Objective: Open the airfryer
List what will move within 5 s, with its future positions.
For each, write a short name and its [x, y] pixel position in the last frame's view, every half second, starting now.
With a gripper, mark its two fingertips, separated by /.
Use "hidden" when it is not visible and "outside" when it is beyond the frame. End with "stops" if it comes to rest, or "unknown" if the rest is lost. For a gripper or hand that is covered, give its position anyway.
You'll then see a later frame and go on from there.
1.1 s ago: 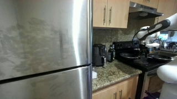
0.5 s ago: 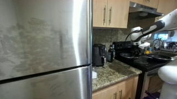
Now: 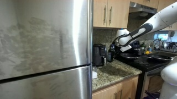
gripper: [119, 56]/[114, 58] [118, 58]/[113, 60] [113, 60]/[107, 61] [110, 60]/[105, 60] [108, 58]/[103, 58] [109, 57]/[104, 58] [108, 58]/[103, 58] [108, 59]/[103, 59] [105, 60]/[101, 60] [104, 60]/[102, 61] [105, 61]/[103, 61]

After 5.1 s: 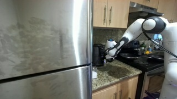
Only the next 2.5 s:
black air fryer basket with silver handle: [99, 61] [100, 62] [101, 63] [102, 64] stops
gripper: [105, 61]/[103, 61] [105, 62]/[104, 62] [106, 63]/[105, 64] [109, 65]/[107, 65] [111, 67]/[108, 68] [113, 64]/[107, 65]

